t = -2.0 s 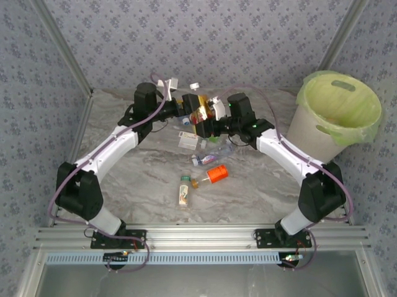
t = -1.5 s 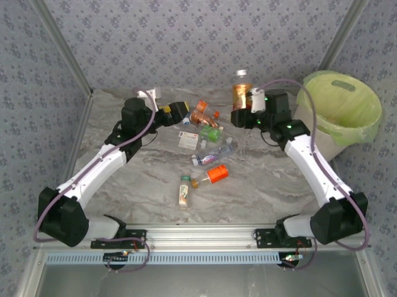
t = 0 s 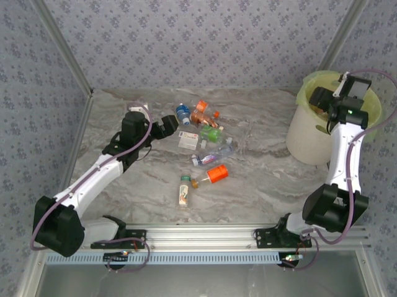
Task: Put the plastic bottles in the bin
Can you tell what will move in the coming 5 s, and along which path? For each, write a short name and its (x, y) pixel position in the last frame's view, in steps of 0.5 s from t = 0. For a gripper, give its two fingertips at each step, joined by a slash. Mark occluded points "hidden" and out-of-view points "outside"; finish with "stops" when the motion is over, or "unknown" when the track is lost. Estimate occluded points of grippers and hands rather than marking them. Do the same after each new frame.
clear bottle with green cap and cream label: (184, 192) (184, 192) (184, 192) hidden hidden hidden hidden hidden (182, 127) (203, 125) (210, 125)
robot's left gripper: (157, 125)/(175, 119) (155, 133)/(173, 126) (154, 153)/(174, 146) (165, 182)/(187, 184) (169, 194)/(191, 199) (170, 197)/(189, 202) (172, 190)/(183, 193) (155, 157)/(166, 158) (180, 136)/(188, 139) (196, 132)/(204, 137) (200, 132)/(208, 137)
robot's right gripper: (318, 95)/(340, 104) (316, 89)/(342, 99) (272, 96)/(297, 100) (259, 107)/(282, 113) (255, 108)/(278, 113) (254, 112)/(278, 117) (254, 113)/(277, 119) (251, 109)/(272, 116) (229, 111)/(246, 118) (211, 108)/(224, 112) (207, 110)/(216, 113)

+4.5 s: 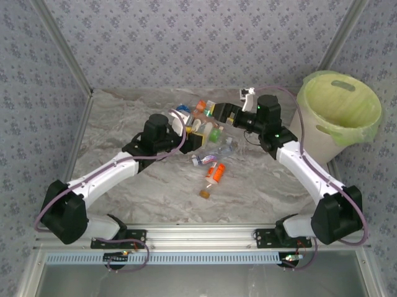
clear bottle with green cap and cream label: (203, 125) (210, 125) (217, 125) (224, 125) (266, 109) (306, 95) (335, 95) (336, 104) hidden hidden hidden
robot's left gripper: (196, 132)/(204, 137) (200, 132)/(208, 137) (203, 133)/(212, 140) (186, 125)/(204, 134) (152, 128)/(173, 126) (146, 132)/(167, 128) (146, 132)/(166, 127) (148, 137)/(168, 133) (153, 148)/(173, 145) (158, 154)/(178, 152) (141, 155)/(162, 148)
robot's right gripper: (211, 108)/(224, 112) (207, 110)/(216, 113) (209, 110)/(214, 111) (219, 108)/(227, 108) (262, 91)/(273, 91) (312, 72)/(325, 75) (349, 72)/(360, 79) (354, 90)/(367, 104) (349, 87)/(369, 109) (282, 96)/(306, 106) (232, 137)/(253, 146)

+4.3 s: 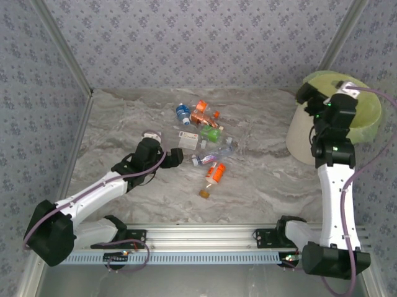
orange-label bottle with gold cap: (213, 178) (214, 180) (216, 182) (218, 184) (226, 183) (230, 182) (234, 168) (248, 140) (273, 106) (318, 88) hidden
robot's left gripper: (159, 154)/(179, 152) (147, 156)/(167, 150) (136, 156)/(157, 148) (134, 157)/(155, 148) (135, 158)/(155, 149) (138, 159)/(158, 150) (139, 158)/(159, 149) (138, 157)/(158, 147) (141, 152)/(160, 142) stops
robot's right gripper: (310, 86)/(332, 101) (243, 124)/(265, 132) (215, 166)/(236, 172) (210, 178)/(229, 180) (219, 183)/(236, 183) (222, 183)/(235, 181) (224, 169)/(237, 168) (235, 139)/(250, 138) (271, 91)/(286, 95) (315, 81)/(331, 85) (333, 92)/(349, 94)

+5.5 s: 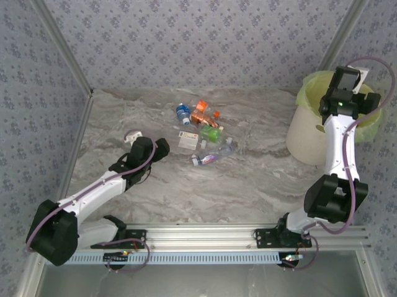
clear water bottle with purple label: (213, 156) (213, 156) (213, 156) (213, 156) (213, 156) (214, 156) (214, 155) (218, 145) (244, 124) (289, 97) (328, 84)
robot's left gripper: (144, 153)/(162, 143) (146, 152)/(164, 142) (146, 151)/(165, 141) (138, 153)/(156, 142) (133, 156)/(151, 145) (142, 157)/(161, 150) (142, 158)/(161, 151) (143, 152)/(162, 145) (145, 150)/(163, 141) (149, 148)/(167, 139) (150, 148)/(168, 139)
robot's right gripper: (347, 95)/(373, 100) (317, 83)/(347, 89) (233, 120)/(248, 103) (218, 151)/(220, 131) (215, 160)/(210, 142) (215, 163)/(211, 150) (215, 163)/(212, 152) (214, 154)/(213, 144) (234, 126)/(241, 118) (278, 96)/(289, 95) (321, 80)/(328, 86)

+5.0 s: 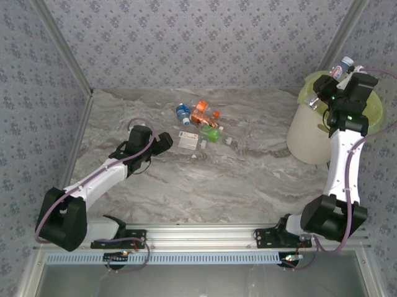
clear water bottle with purple label: (328, 84) (321, 95) hidden hidden (321, 101) stops
clear square bottle with white label: (187, 140) (187, 140) (187, 140) (187, 140) (188, 141) (193, 146) (198, 150) (199, 149) (206, 139) (220, 135) (238, 121)
robot's left gripper: (150, 148)/(168, 139) (150, 148)/(168, 139) (150, 148)/(168, 139) (153, 133)/(172, 125) (163, 124)/(180, 120) (168, 140)/(183, 137) (179, 154)/(196, 161) (184, 158)/(195, 165) (194, 147)/(205, 155) (204, 144)/(215, 153) (201, 139)/(218, 152)
robot's right gripper: (321, 80)/(329, 86) (330, 78)/(337, 92) (327, 76)/(342, 96) (297, 85)/(321, 97) (261, 101)/(286, 105) (259, 103)/(284, 107) (255, 105)/(279, 108) (253, 112)/(276, 116) (225, 129)/(239, 140) (217, 126)/(225, 134) (223, 124)/(229, 128)

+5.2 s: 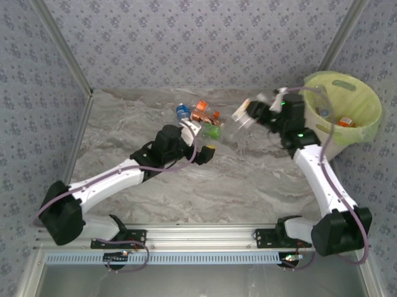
clear square bottle with white label: (245, 116) (315, 80) (352, 91) hidden (350, 108) stops
clear bottle with green label: (214, 131) (214, 131) (214, 131) (214, 131) (214, 131) (214, 131) (213, 132) (223, 128) (257, 101) (309, 81) (318, 104)
brown coffee bottle: (206, 119) (206, 119) (206, 119) (206, 119) (206, 119) (206, 119) (206, 119) (206, 121) (205, 127) (205, 132) (205, 134)
robot's left gripper: (195, 134)/(213, 147) (175, 134)/(196, 141) (173, 133)/(194, 139) (165, 133)/(186, 136) (154, 135)/(176, 132) (145, 140)/(165, 134) stops
robot's right gripper: (248, 107)/(255, 111) (322, 72)/(330, 80) (353, 85)/(359, 97) (342, 85)/(364, 106) (246, 92)/(270, 85) (217, 133)/(228, 119) (215, 139)/(221, 129) (221, 139)/(227, 130) (254, 109)/(265, 101) (312, 83)/(328, 82) (310, 82)/(338, 87)

